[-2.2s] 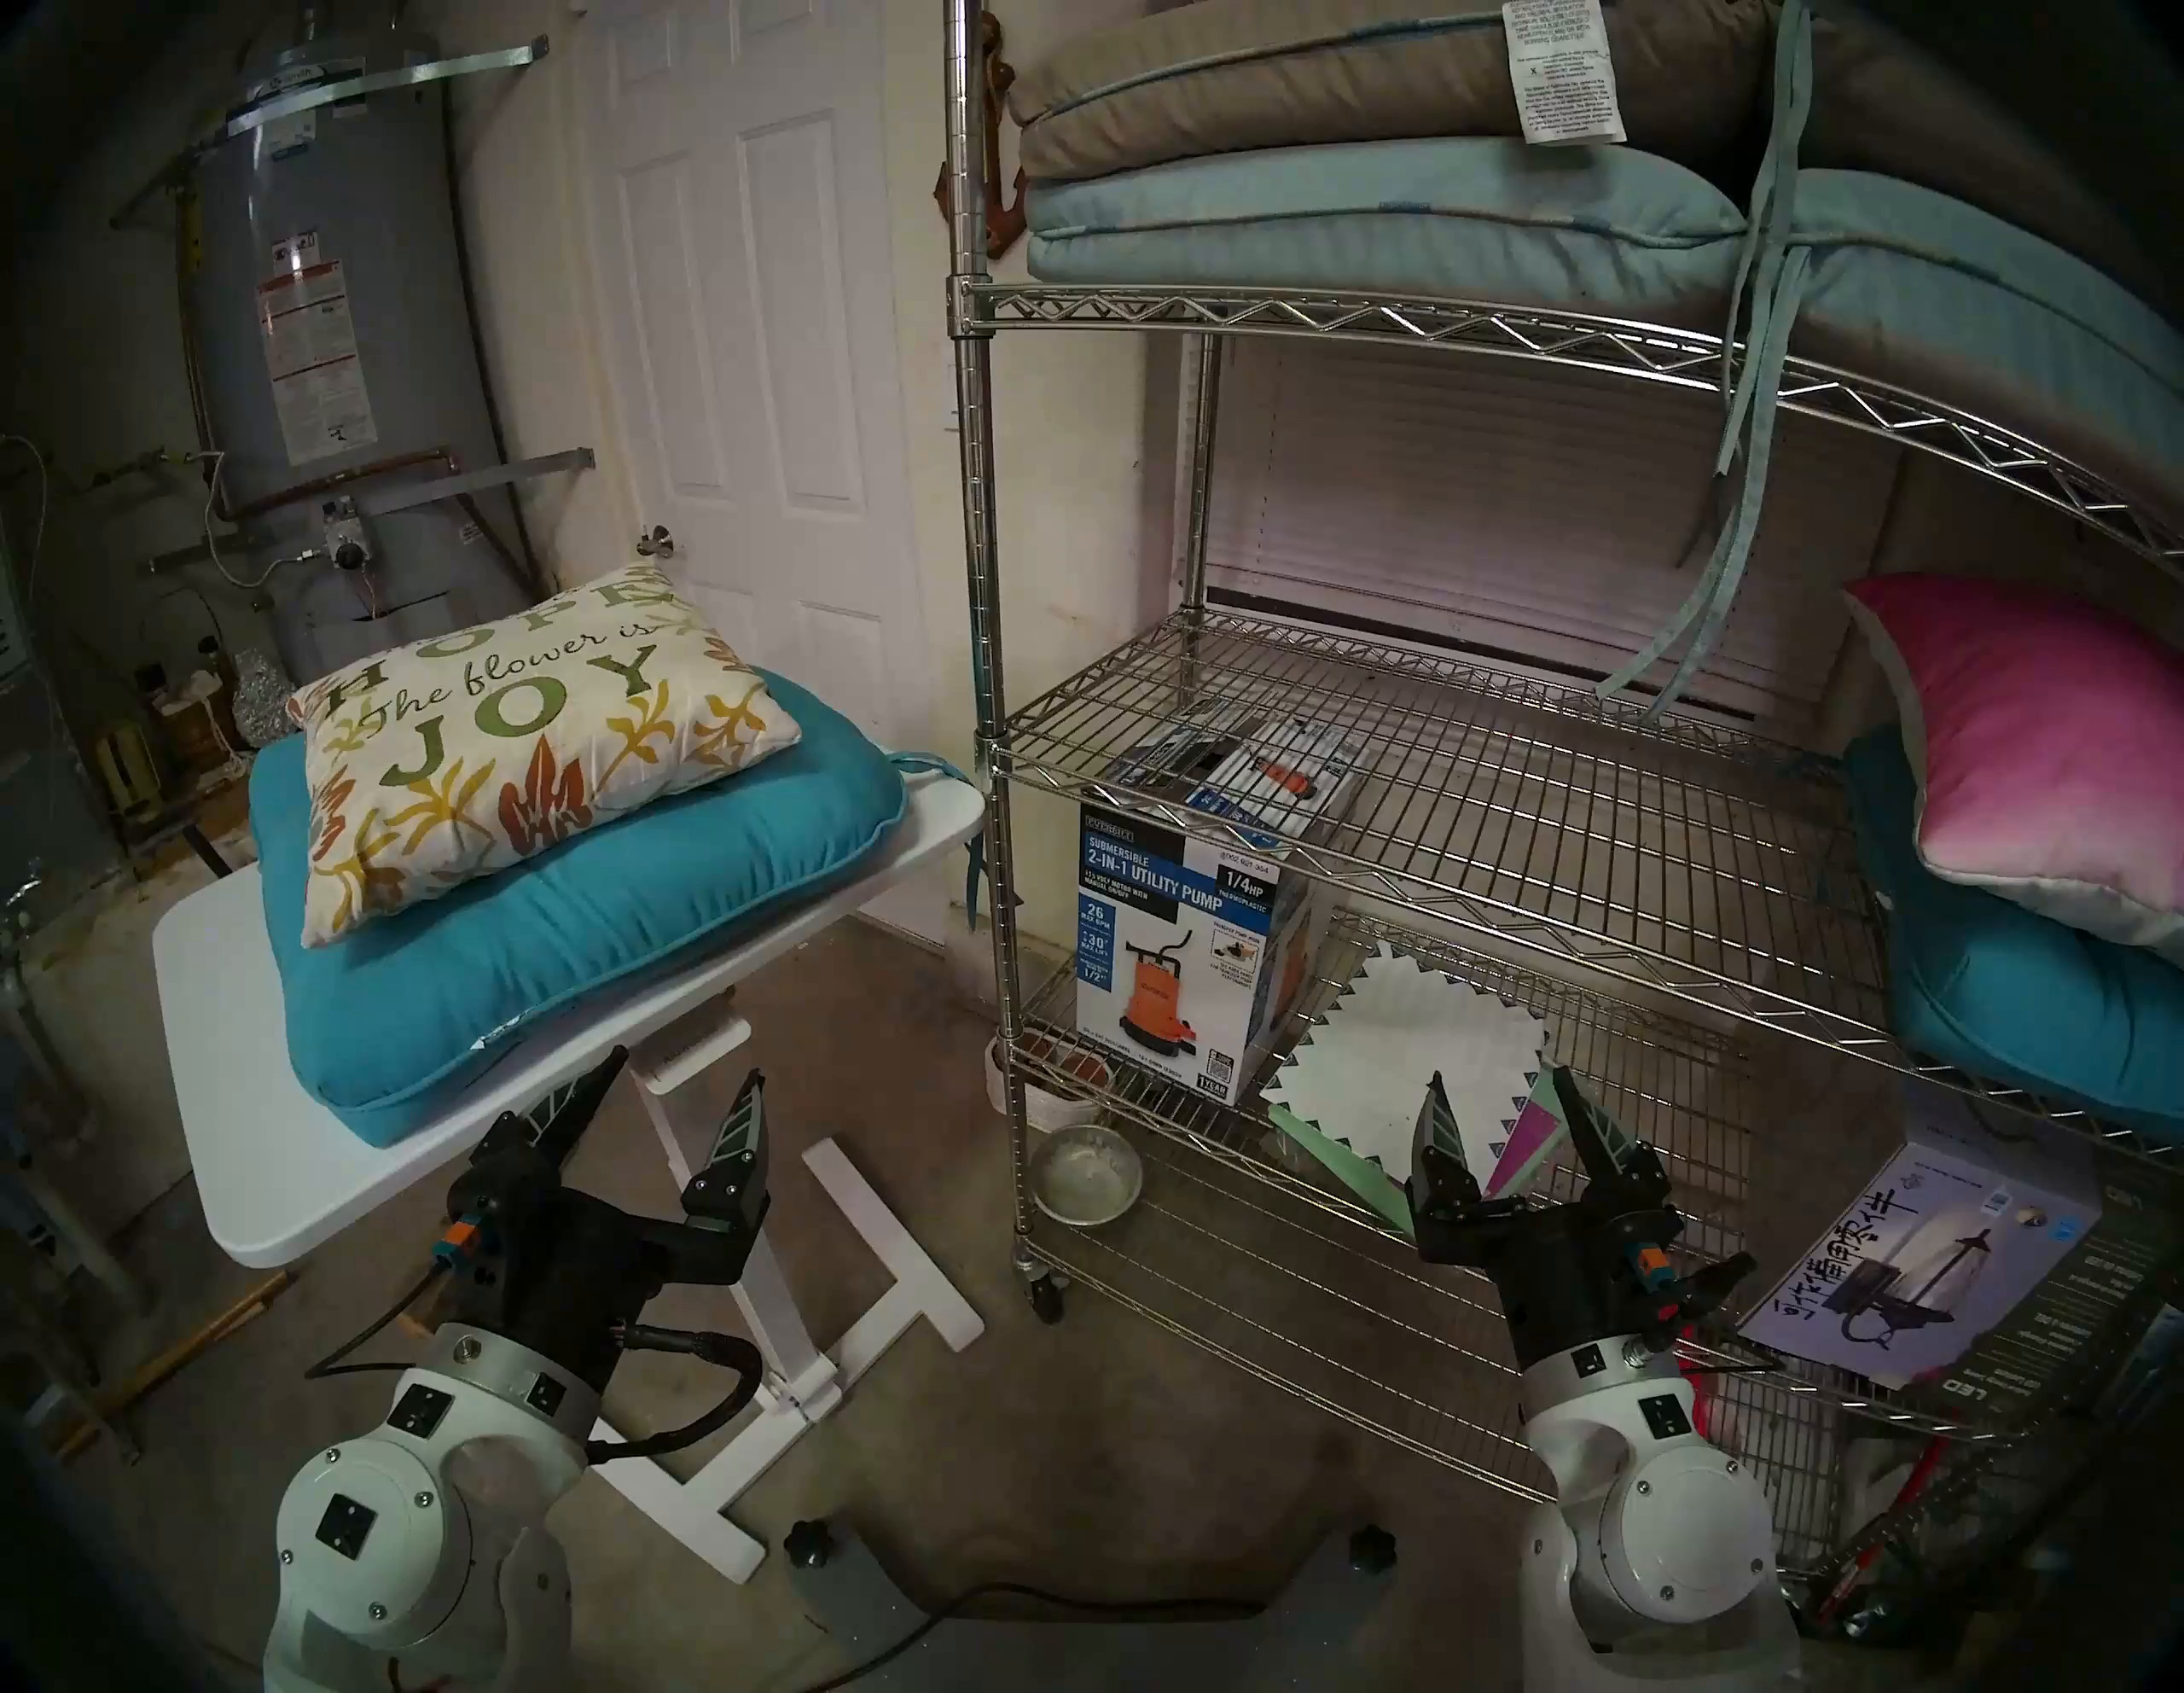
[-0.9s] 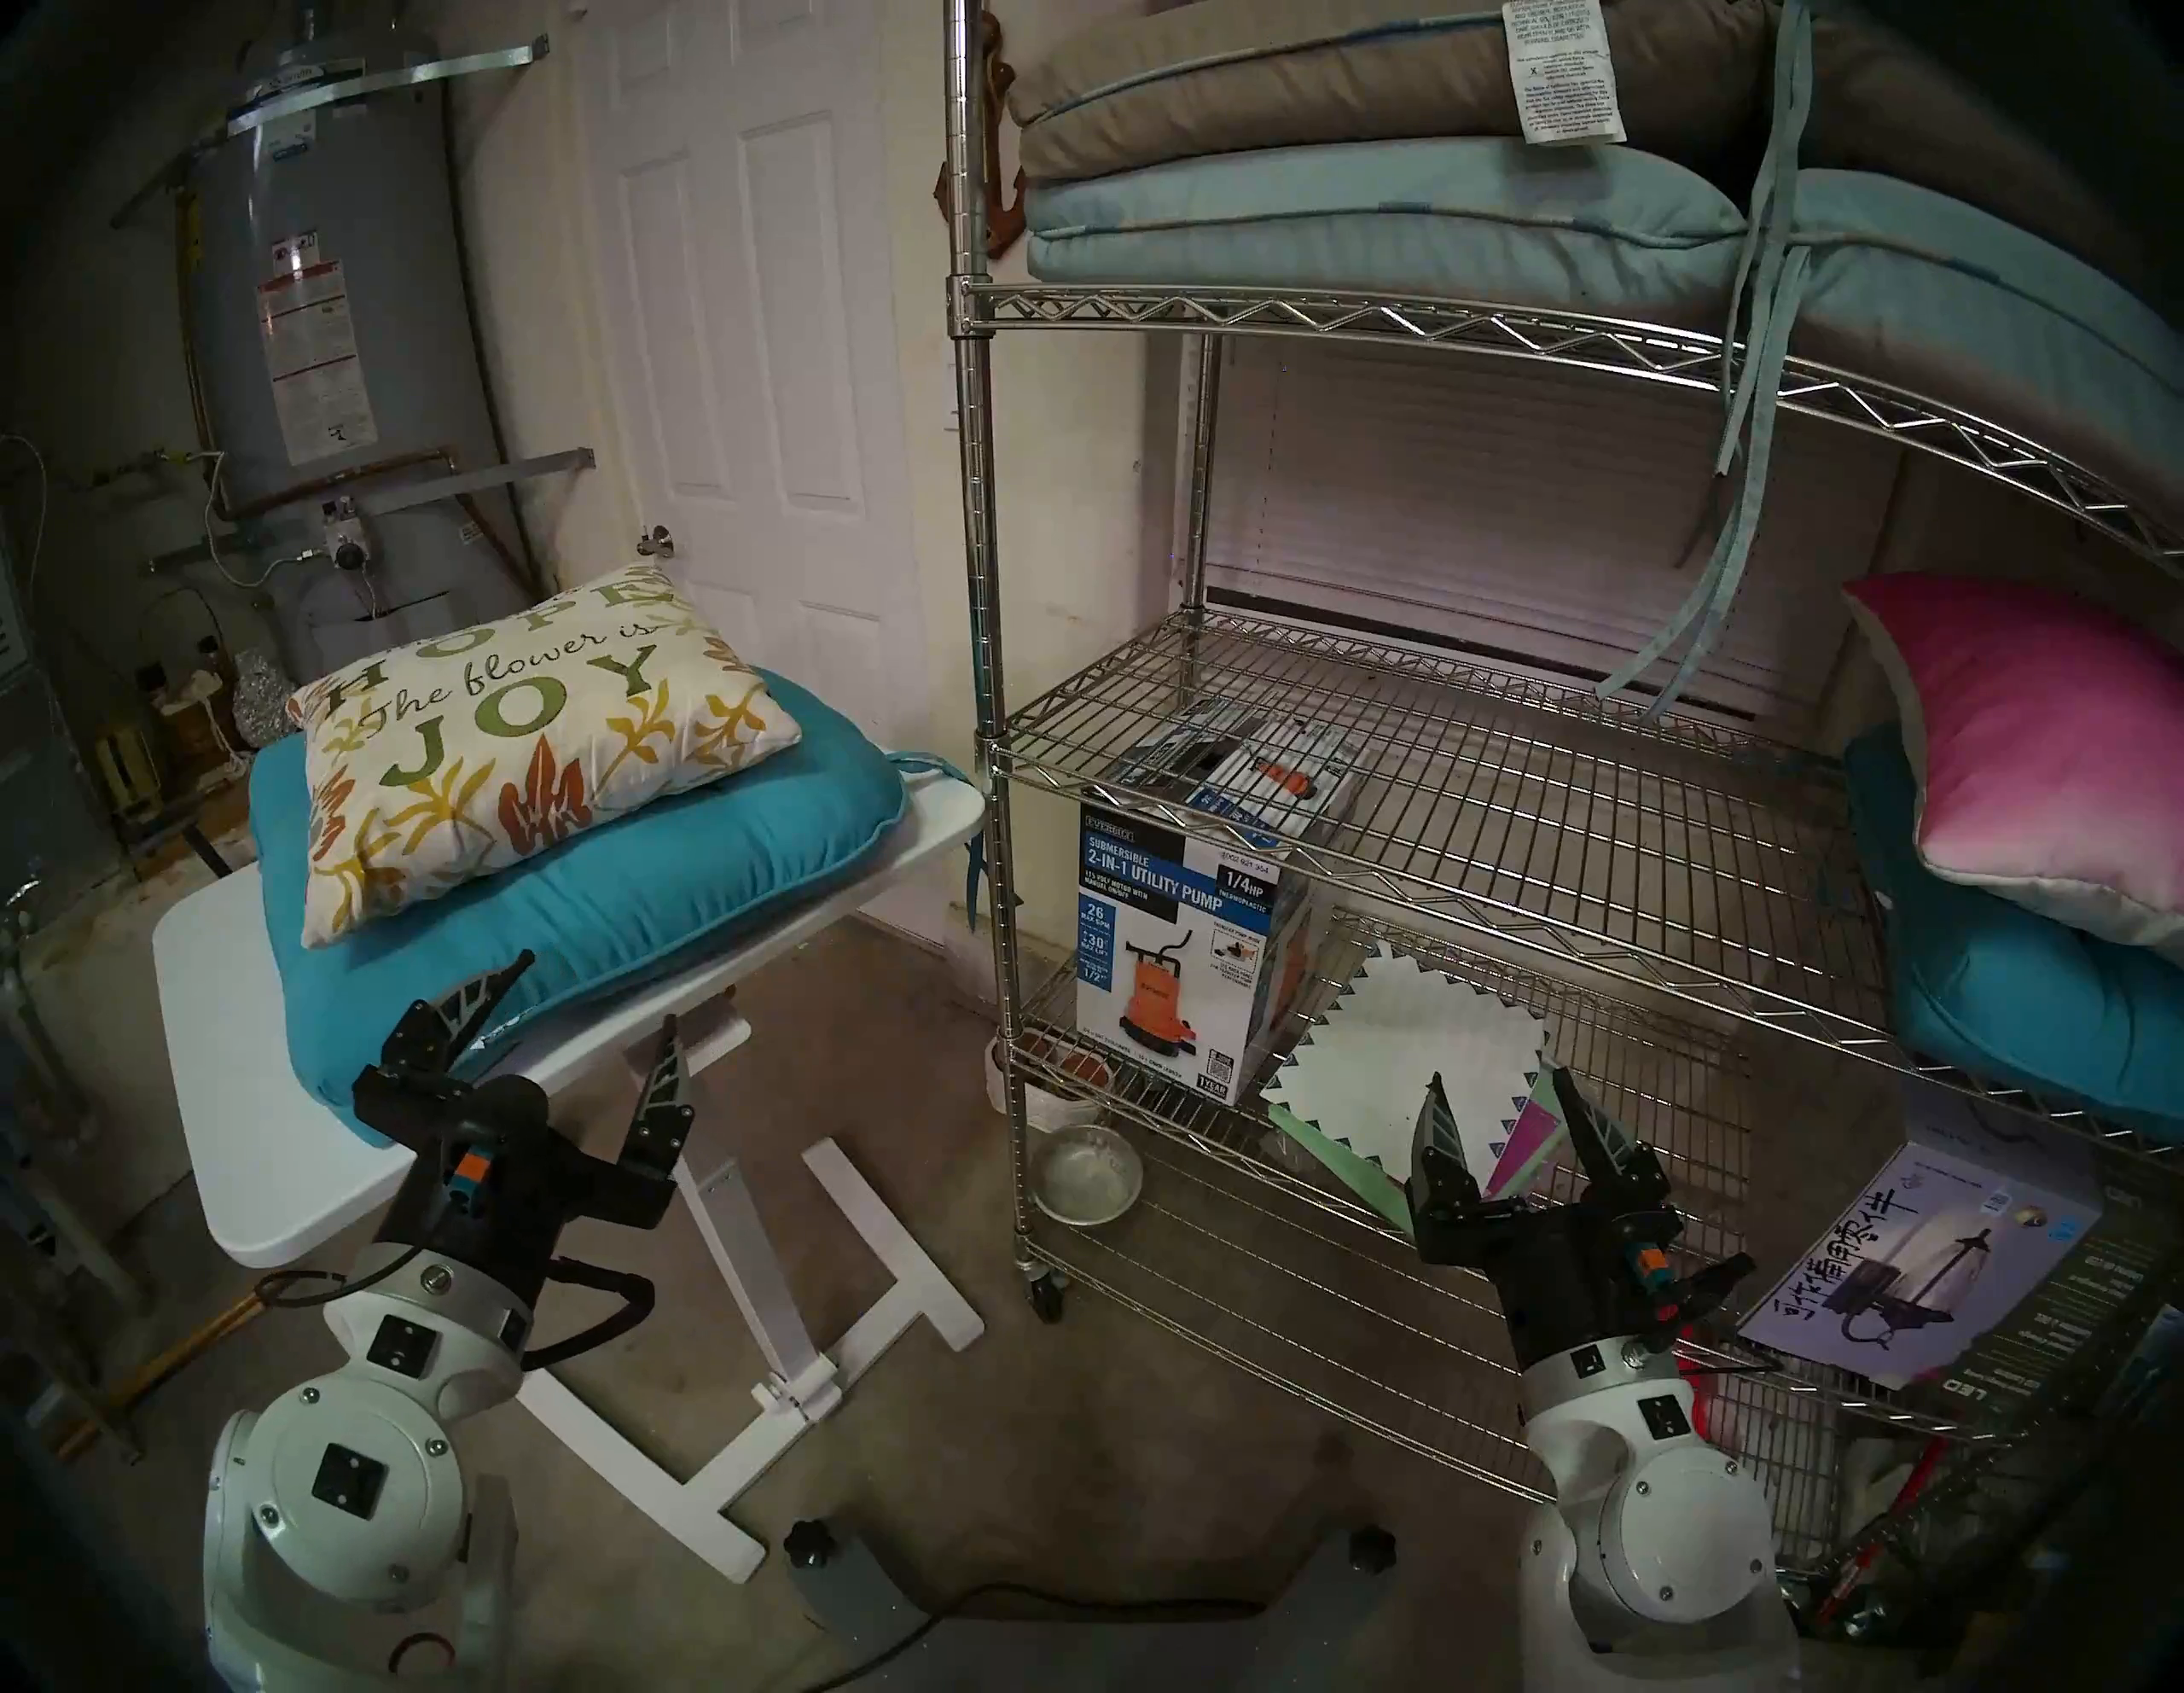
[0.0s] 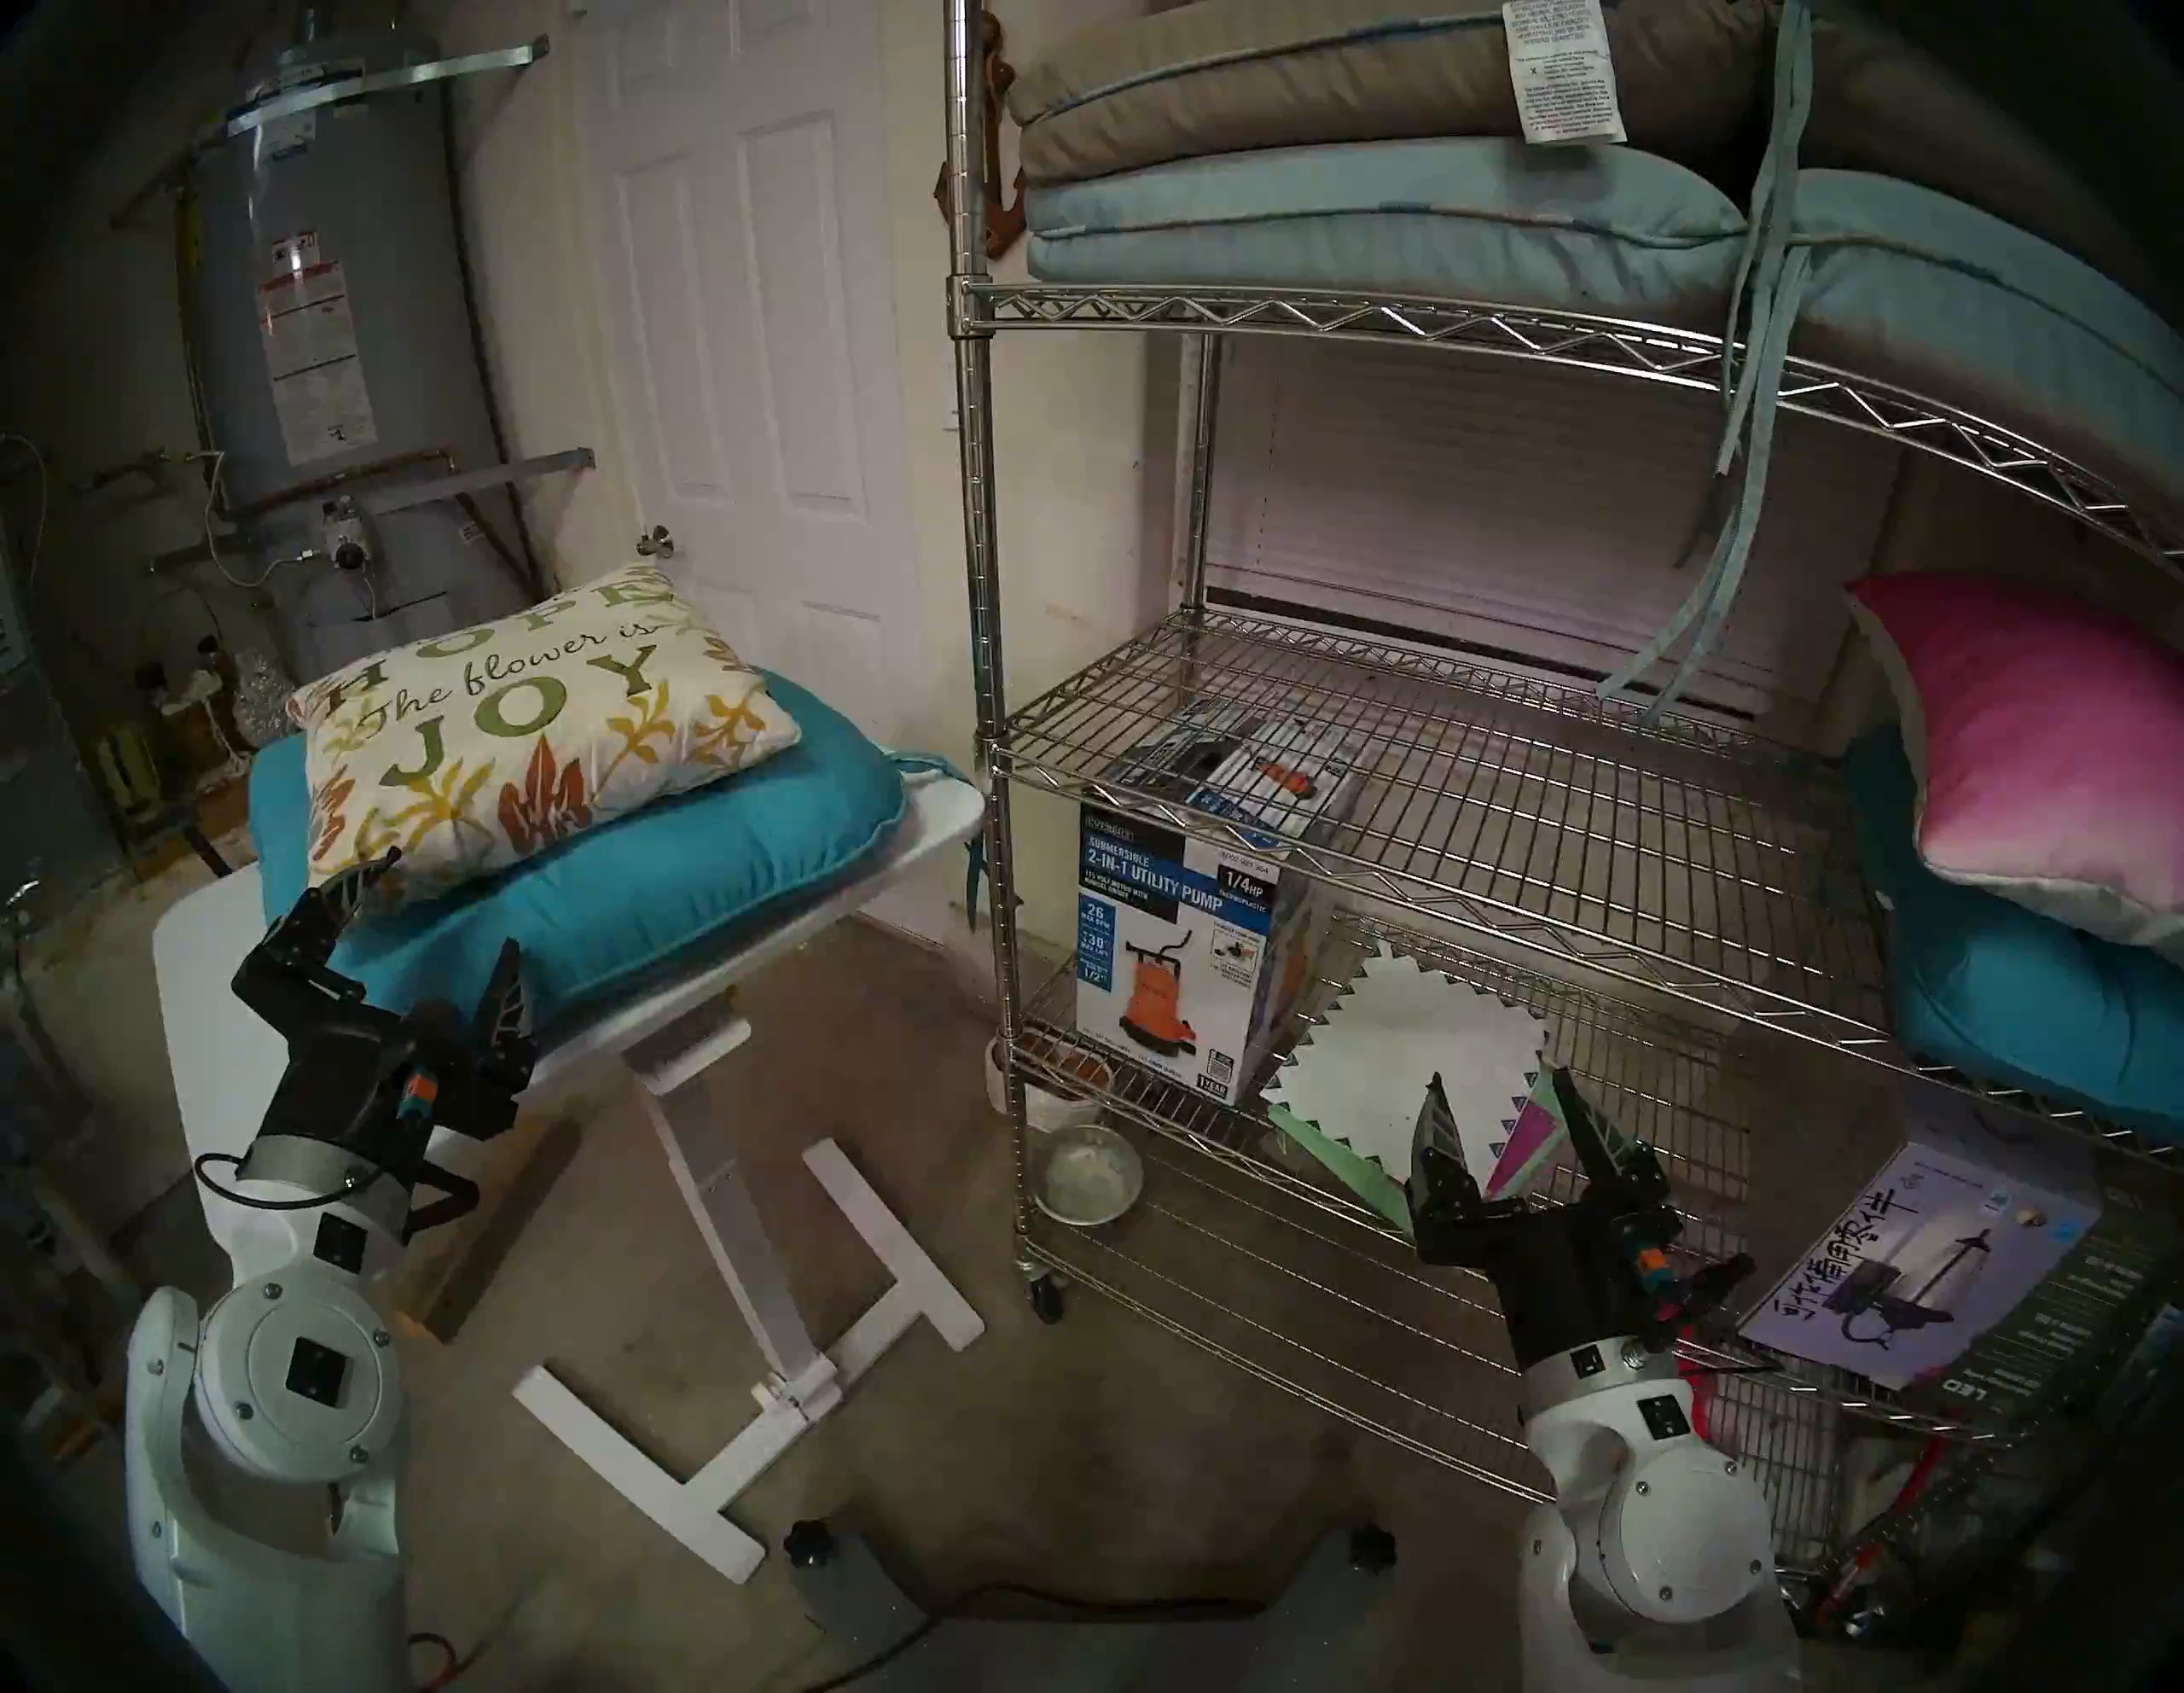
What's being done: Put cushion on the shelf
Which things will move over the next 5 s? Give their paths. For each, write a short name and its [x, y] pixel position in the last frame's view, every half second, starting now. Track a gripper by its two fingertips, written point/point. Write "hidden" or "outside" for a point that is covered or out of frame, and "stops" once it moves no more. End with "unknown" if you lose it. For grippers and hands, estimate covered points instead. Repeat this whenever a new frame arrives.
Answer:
floral JOY cushion: [532, 737] [532, 737] [531, 736] [528, 731] [523, 729] [517, 732] [495, 750] [485, 767] stops
robot's left gripper: [383, 863]/[505, 944] [378, 829]/[489, 918] [344, 811]/[450, 901] [373, 846]/[392, 864] [403, 847]/[409, 852] [479, 870]/[485, 875] [555, 899]/[560, 903] [591, 912]/[595, 916] [519, 866]/[626, 962] [476, 865]/[590, 956] [523, 921]/[539, 933]

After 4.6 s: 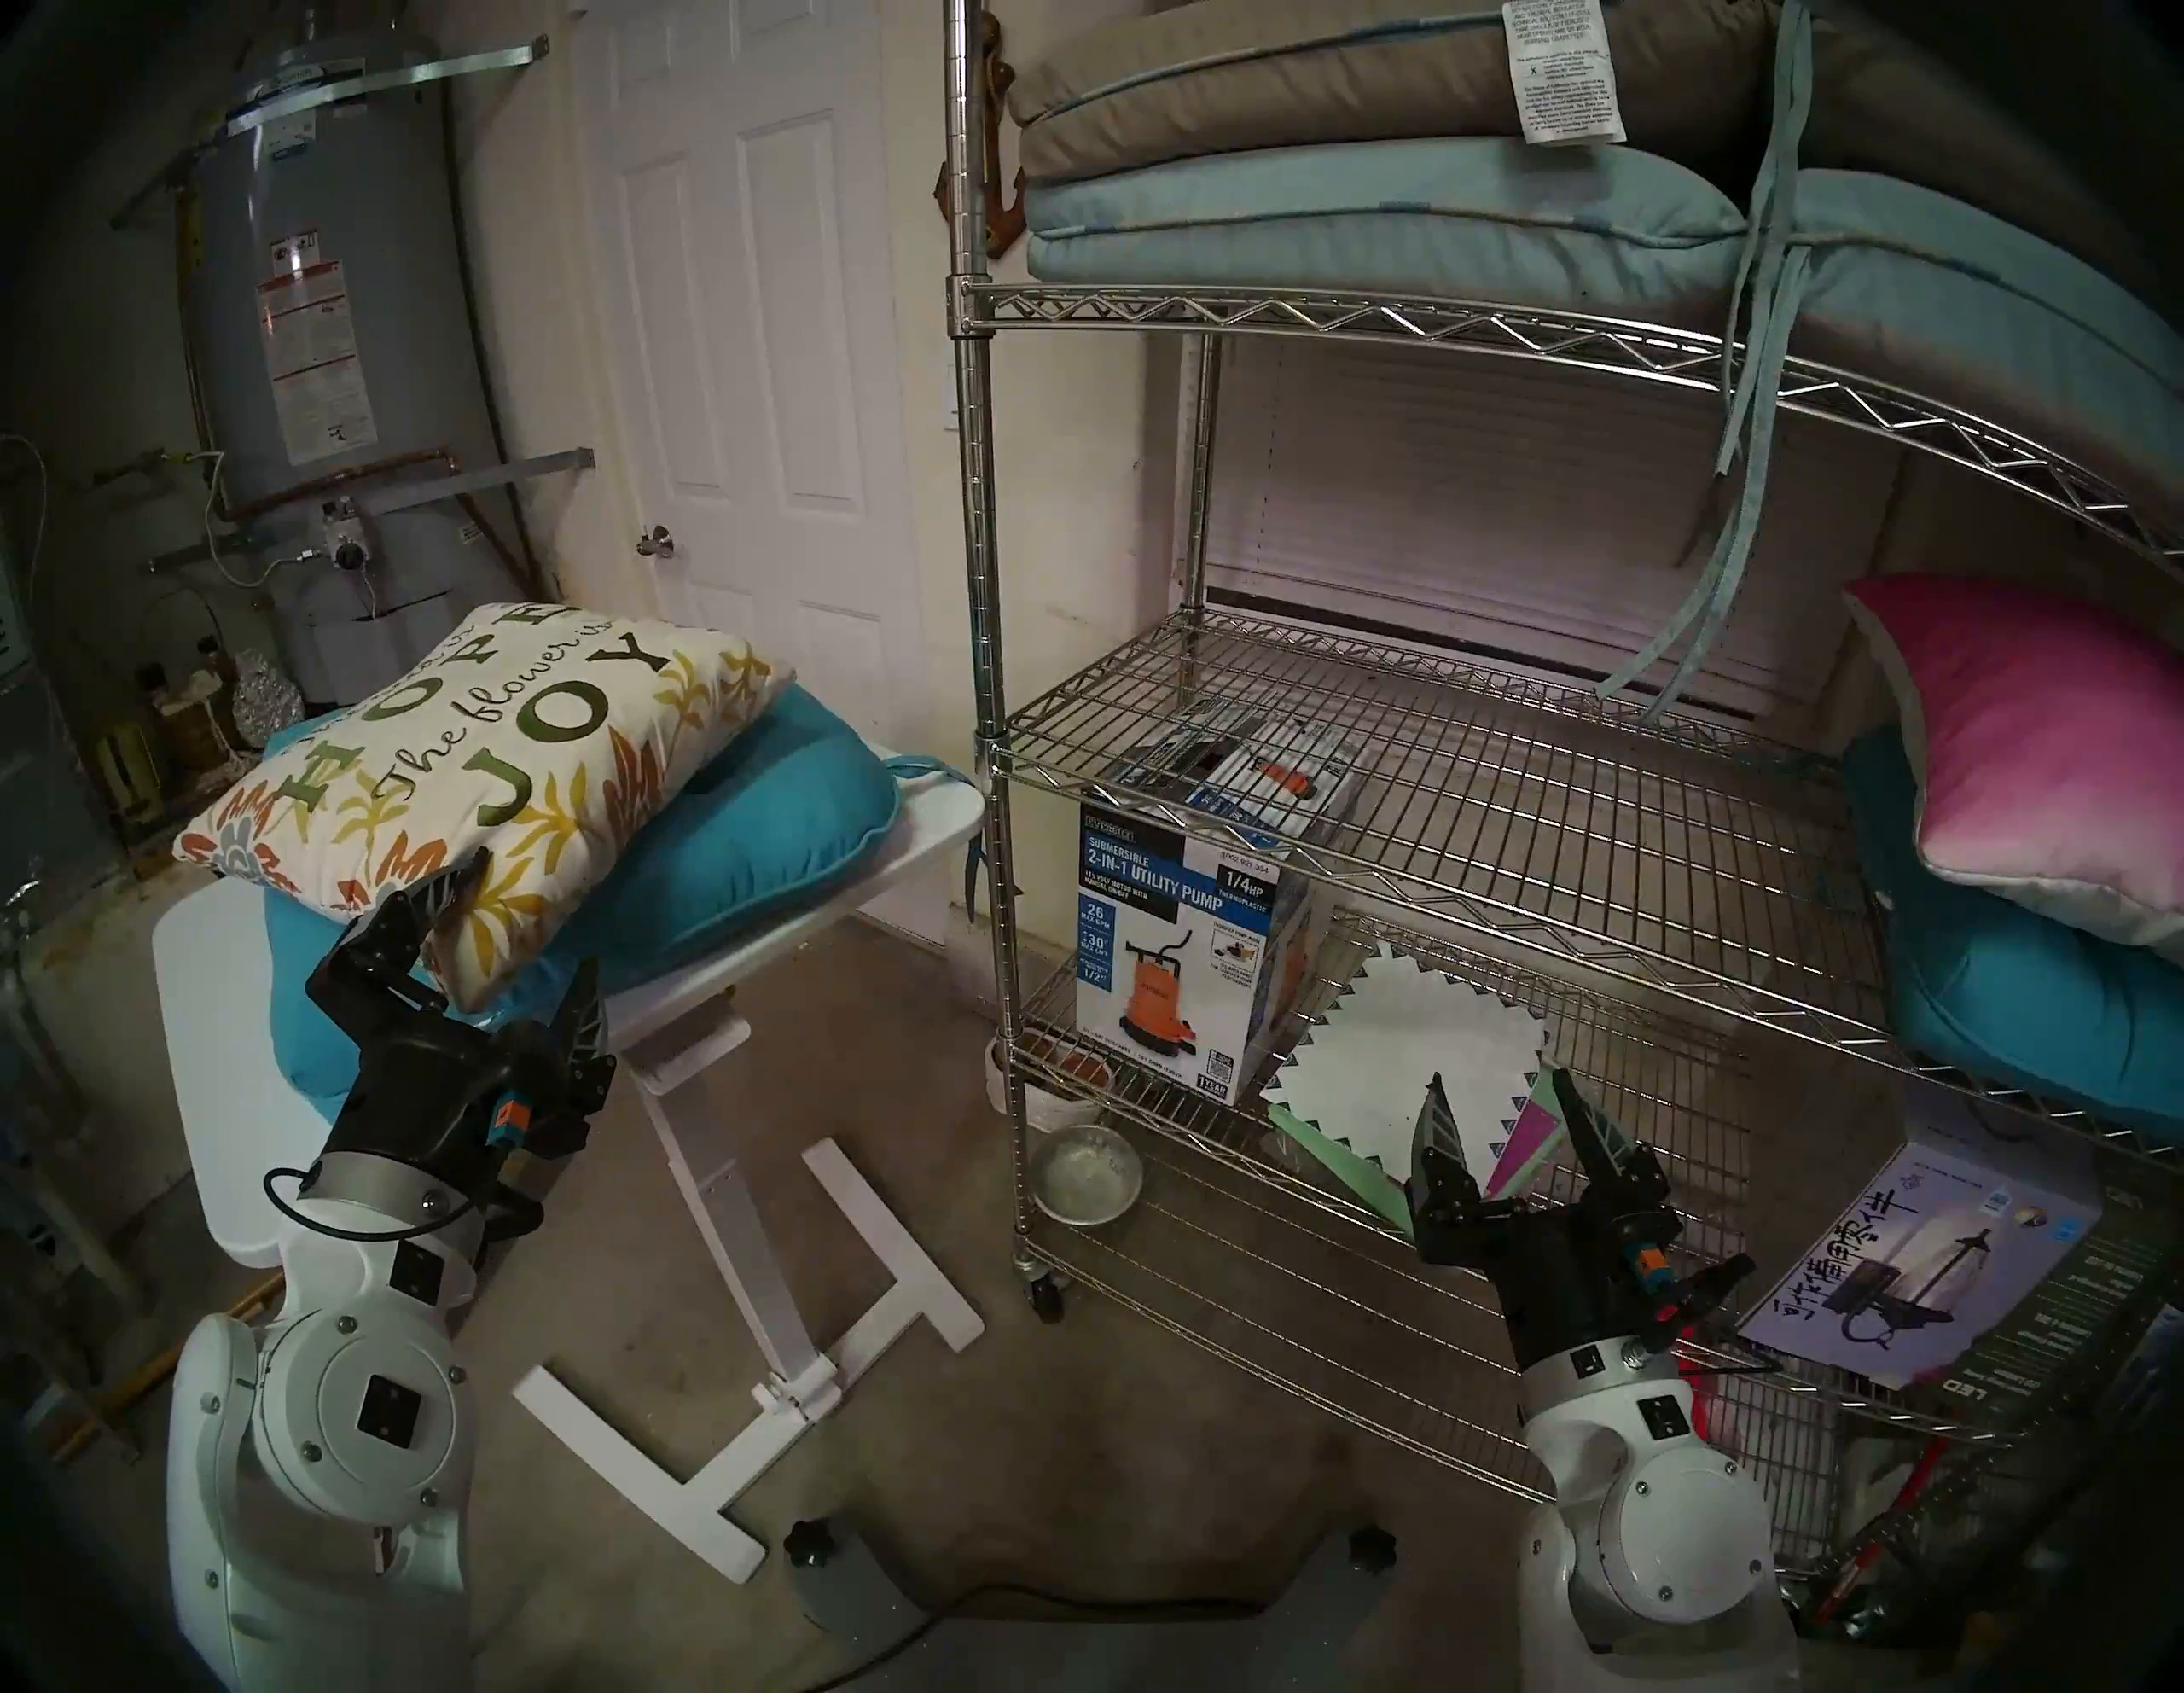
robot's left gripper: [471, 867]/[585, 957] [525, 925]/[541, 938] [526, 930]/[542, 943] [524, 924]/[539, 936] [525, 930]/[541, 942] [526, 937]/[542, 949] [522, 941]/[537, 953] [515, 947]/[531, 959] [507, 954]/[523, 967] [491, 963]/[508, 975] [474, 972]/[490, 984]
robot's right gripper: [1551, 1081]/[1432, 1082] [1551, 1081]/[1432, 1082] [1551, 1081]/[1432, 1082] [1550, 1080]/[1431, 1080] [1500, 1025]/[1381, 1037] [1444, 937]/[1323, 970] [1380, 867]/[1261, 921] [1284, 800]/[1168, 875] [1189, 772]/[1087, 858] [1041, 738]/[959, 834] [900, 736]/[840, 837]

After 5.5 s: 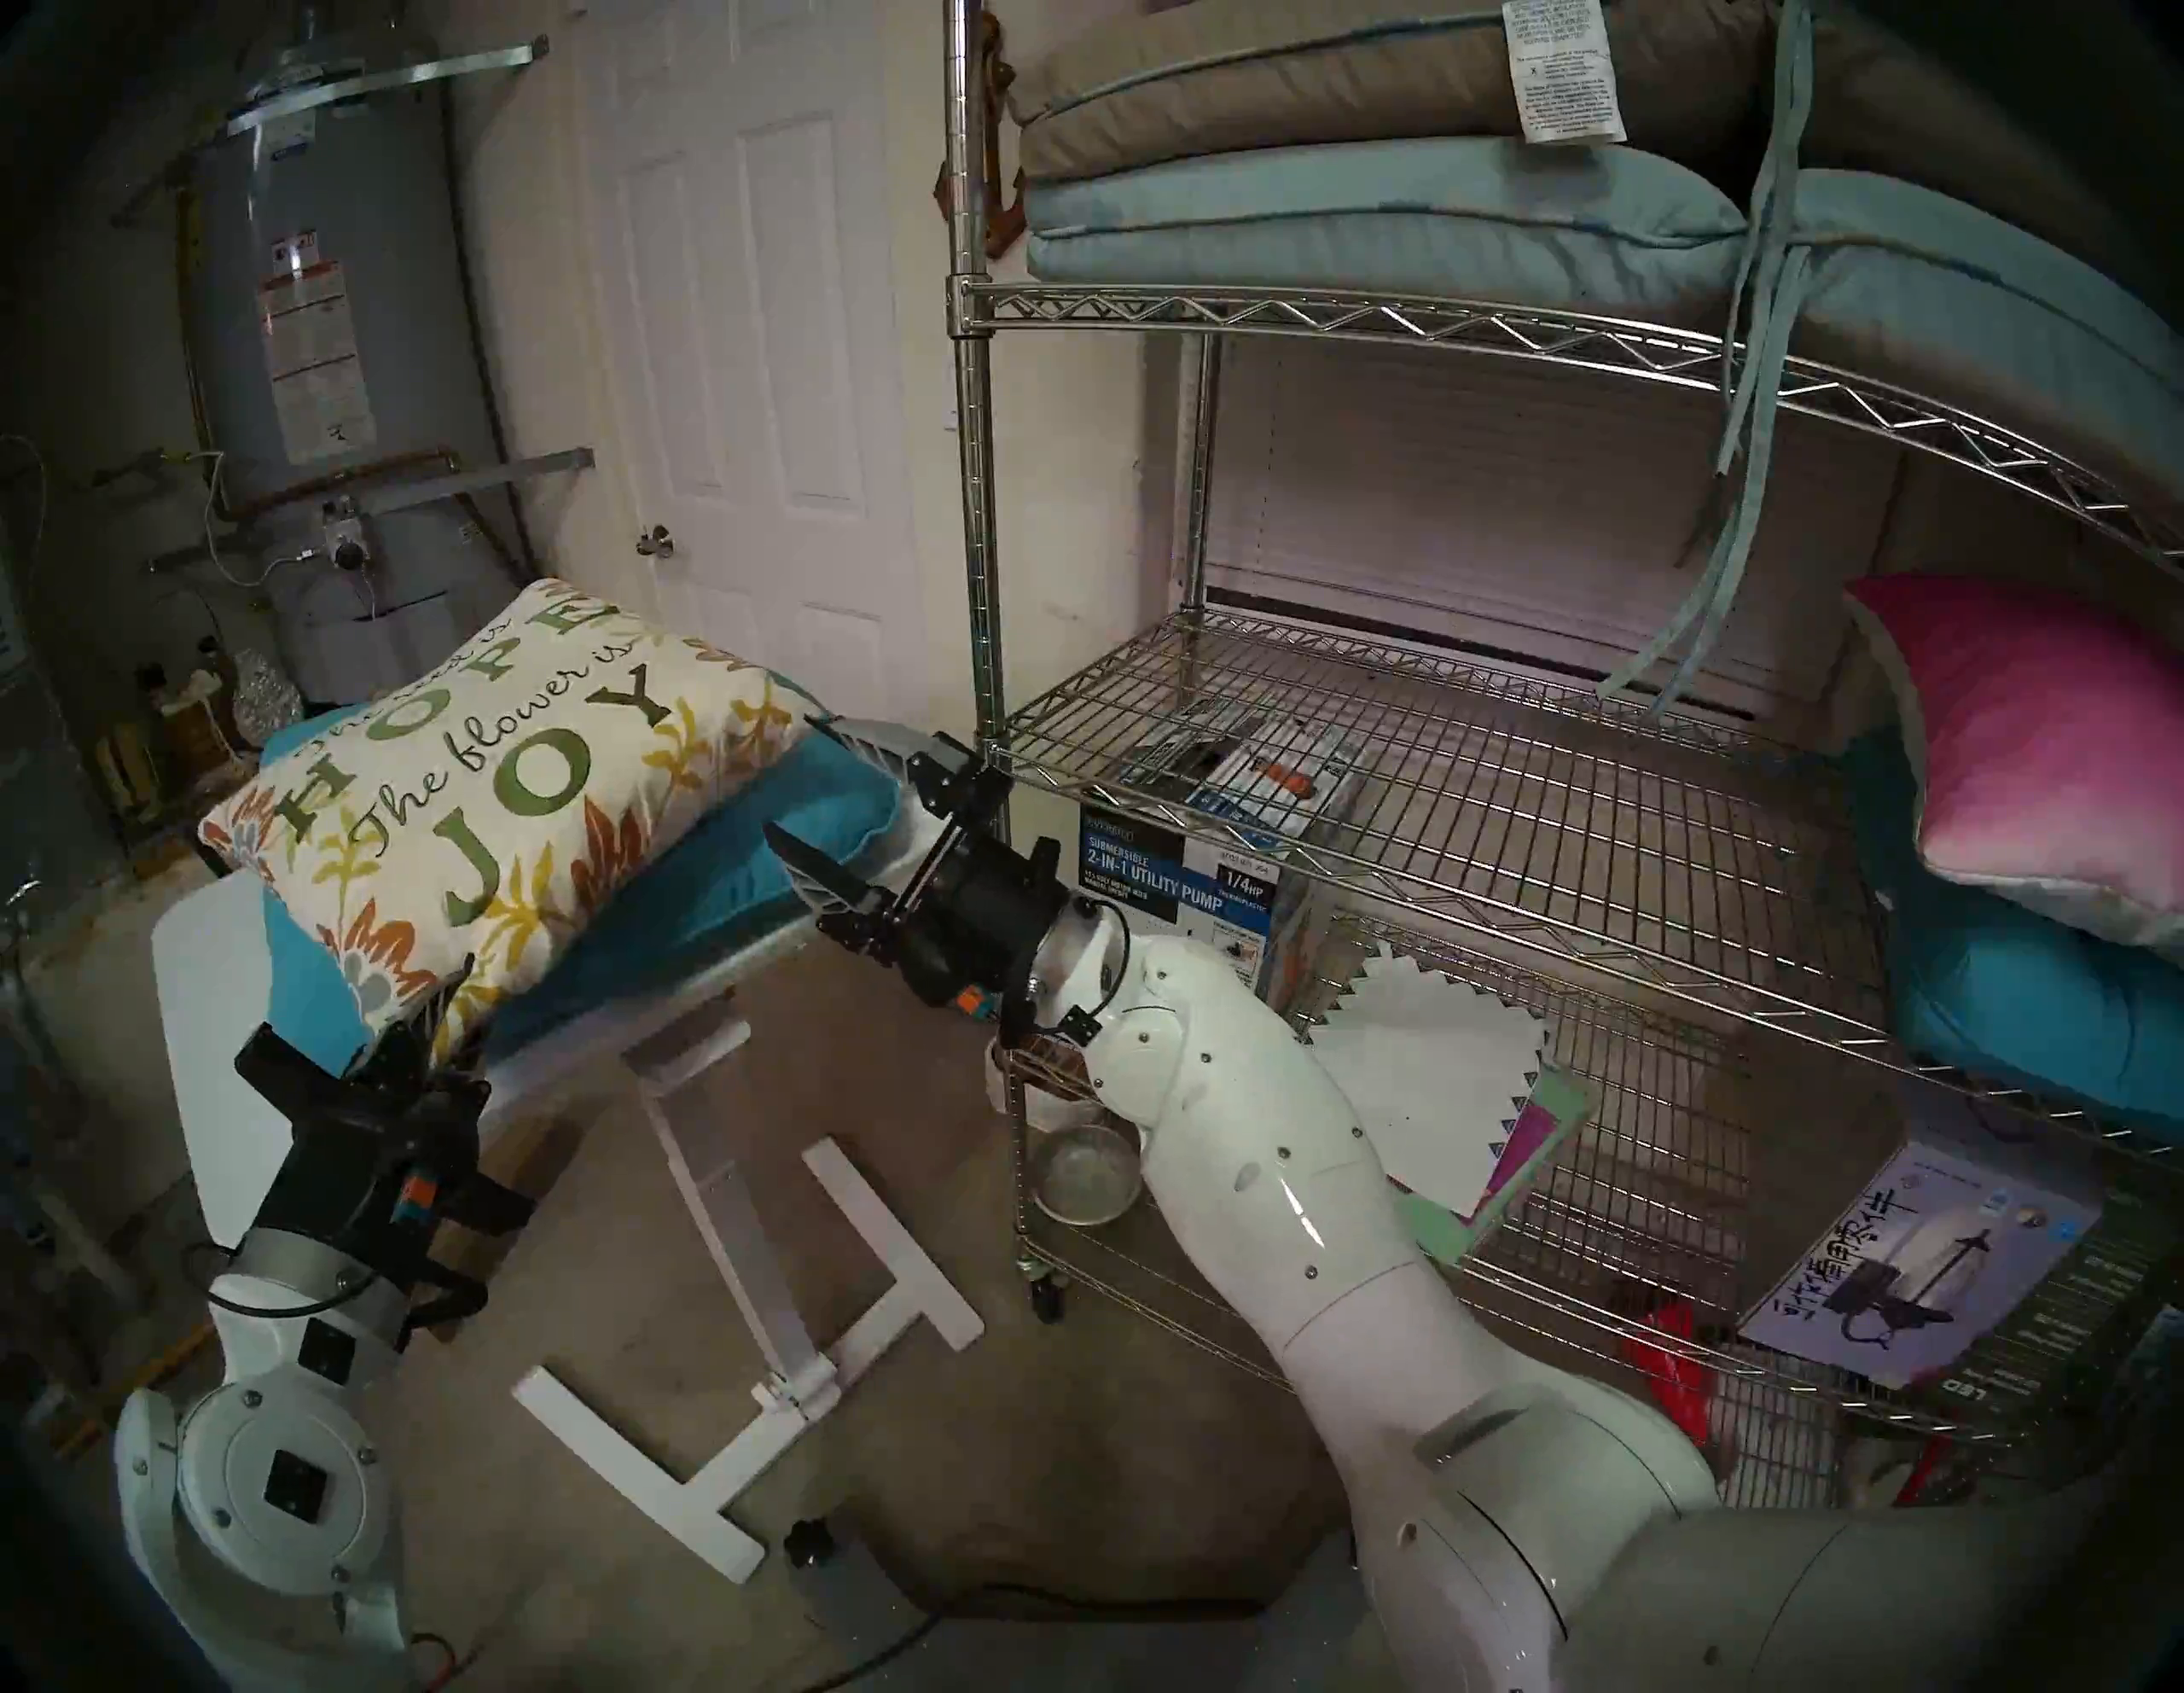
floral JOY cushion: [498, 788] [502, 792] [498, 788] [495, 788] [498, 788] [517, 791] [541, 795] [624, 781] [722, 763] [820, 744] [899, 749]
robot's left gripper: [463, 978]/[480, 991] [444, 979]/[461, 992] [427, 978]/[444, 990] [423, 970]/[440, 982] [439, 970]/[456, 982] [464, 985]/[480, 997] [461, 988]/[478, 1000] [495, 924]/[512, 937] [592, 877]/[608, 891] [698, 841]/[713, 857] [795, 853]/[809, 869]
robot's right gripper: [807, 722]/[758, 826] [756, 743]/[724, 844] [768, 703]/[744, 801] [742, 661]/[725, 759] [712, 626]/[691, 725] [721, 725]/[701, 813] [733, 727]/[731, 731] [845, 693]/[842, 697] [952, 684]/[949, 688] [1059, 669]/[1055, 673] [1151, 704]/[1147, 708]

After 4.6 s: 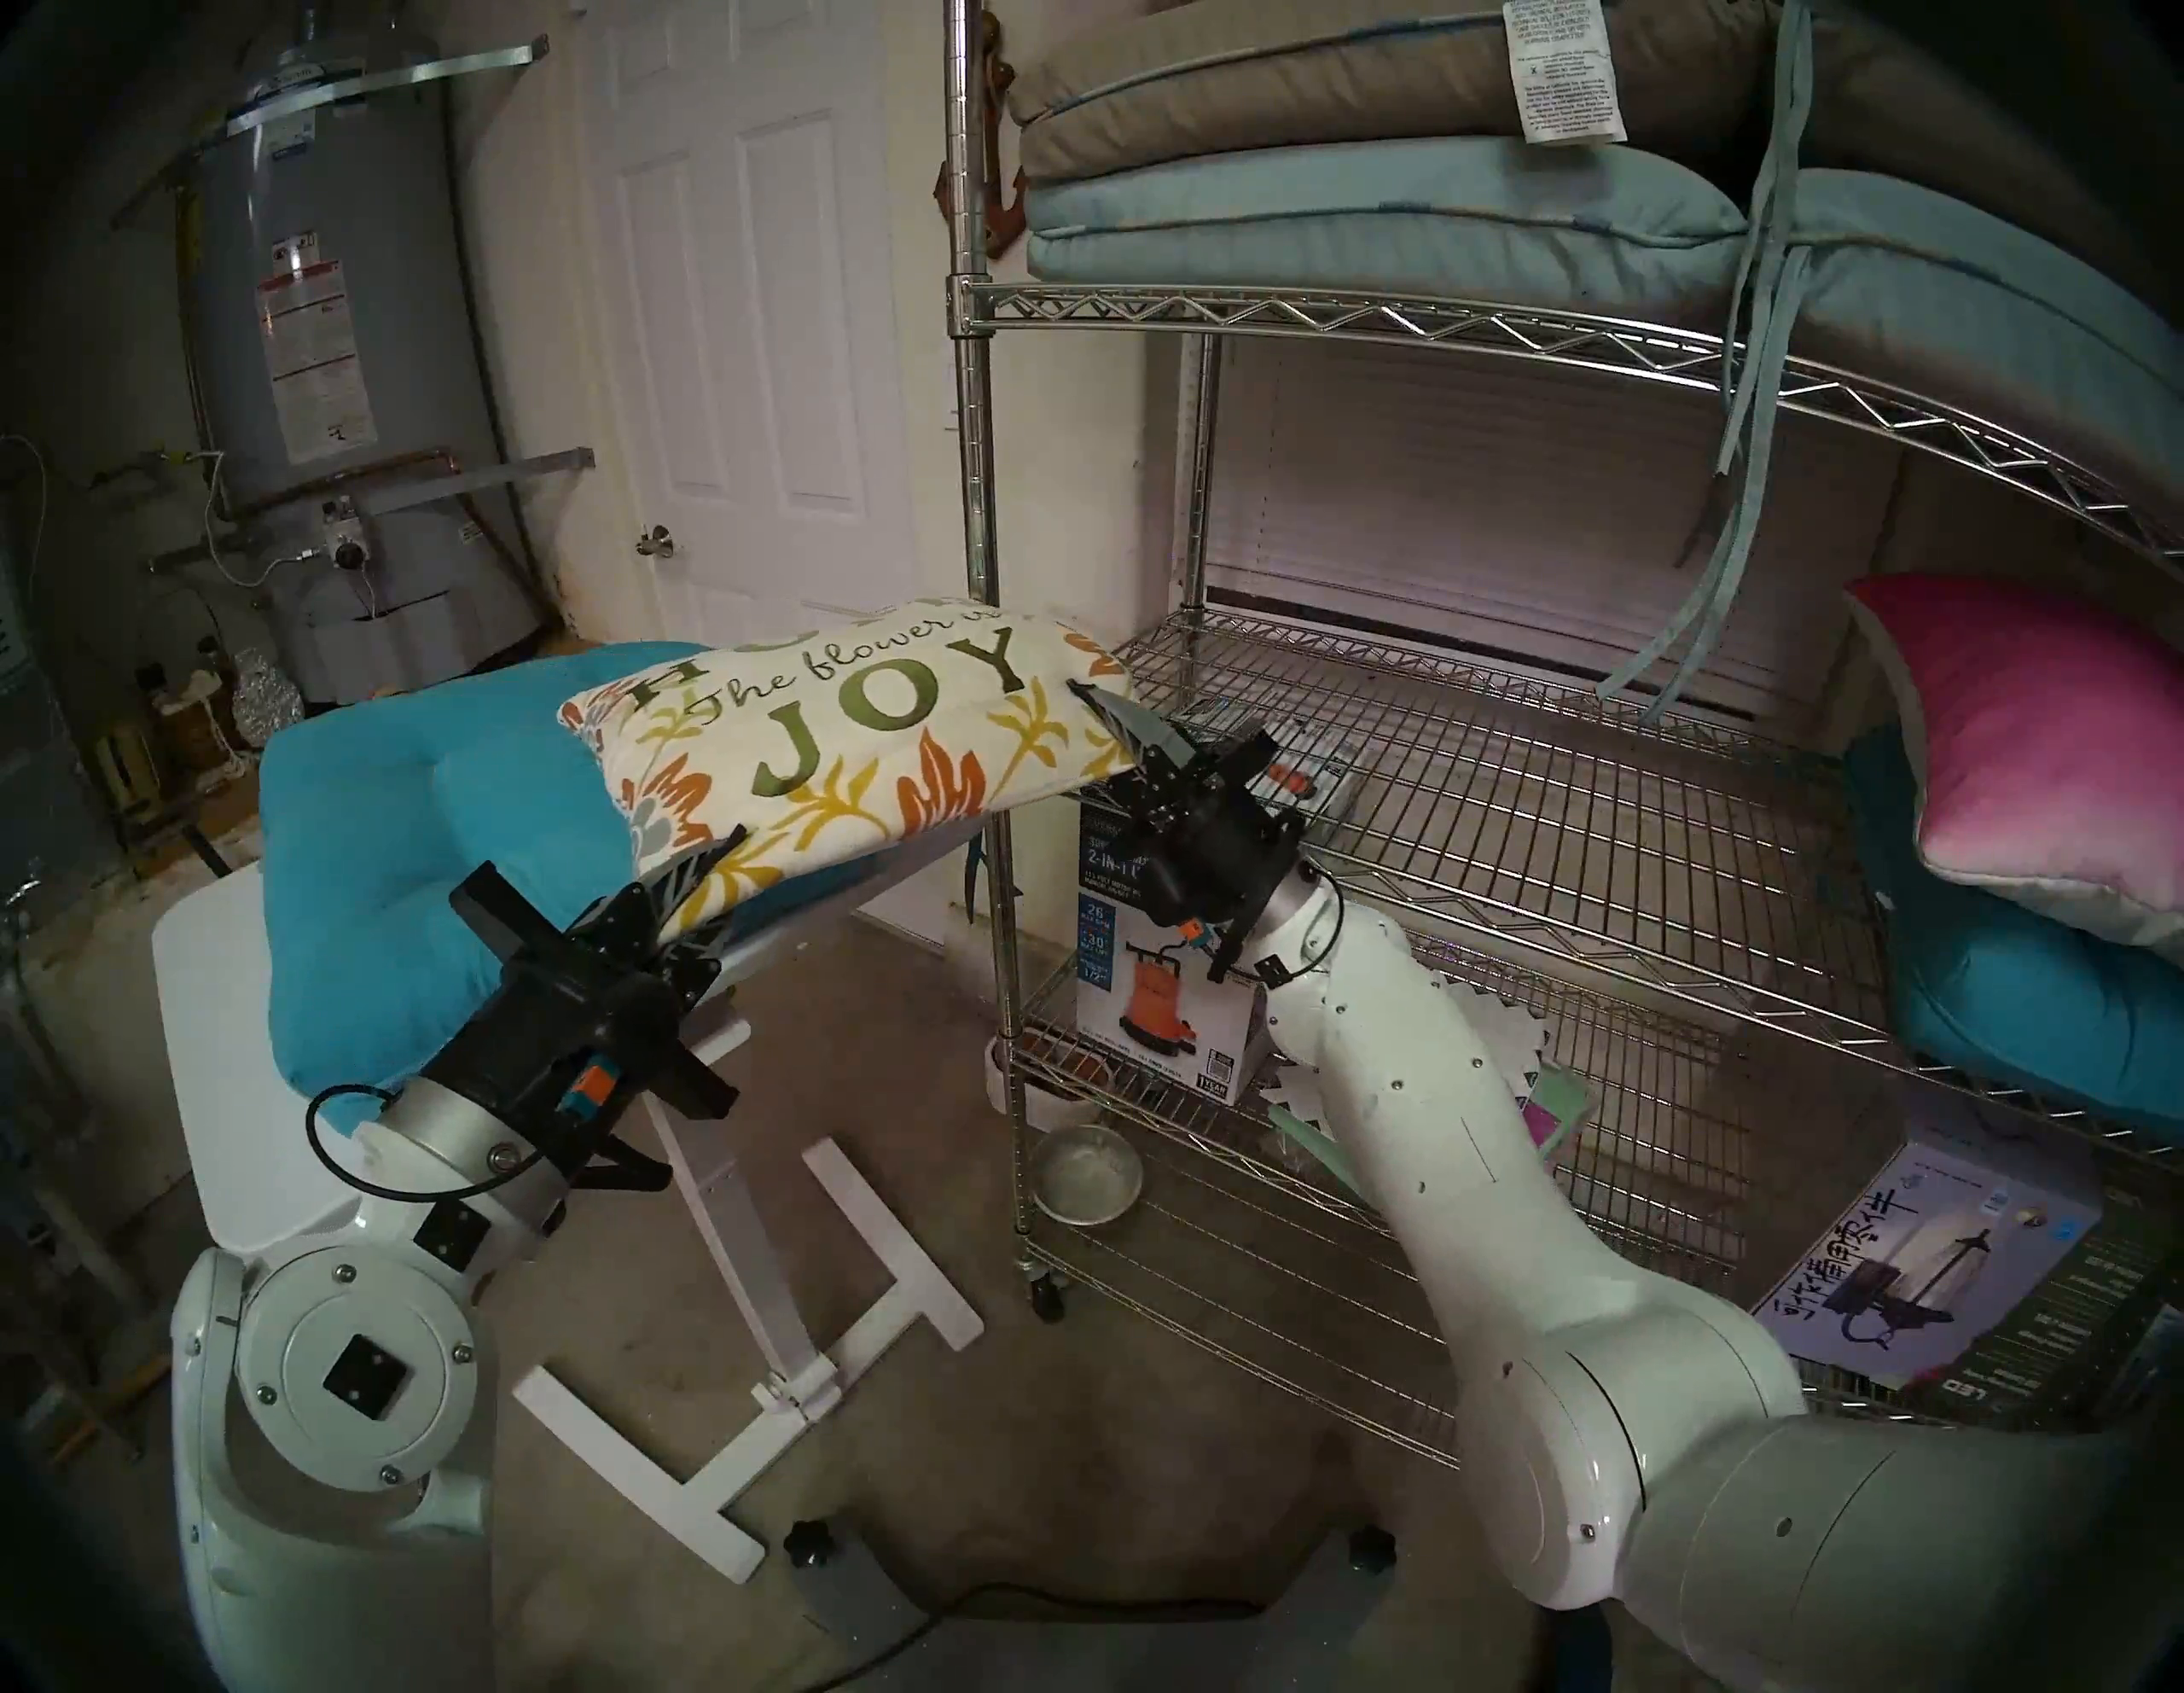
floral JOY cushion: [840, 741] [914, 751] [1019, 756] [1135, 745] [1178, 727] [1190, 719] [1201, 710] [1260, 696] [1322, 693] [1358, 693] [1389, 693]
robot's left gripper: [716, 843]/[731, 858] [815, 857]/[829, 874] [885, 861]/[898, 879] [934, 827]/[947, 845] [957, 775]/[968, 794] [971, 748]/[979, 765] [1007, 731]/[1013, 746] [1080, 716]/[1086, 731] [1167, 727]/[1172, 741] [1247, 726]/[1251, 740] [1281, 735]/[1285, 748]
robot's right gripper: [1075, 677]/[1072, 680] [1171, 707]/[1167, 711] [1262, 701]/[1258, 705] [1369, 680]/[1364, 683] [1418, 670]/[1412, 673] [1392, 678]/[1387, 681] [1403, 685]/[1398, 688] [1461, 674]/[1456, 677] [1535, 666]/[1530, 668] [1597, 664]/[1592, 666] [1616, 662]/[1611, 664]

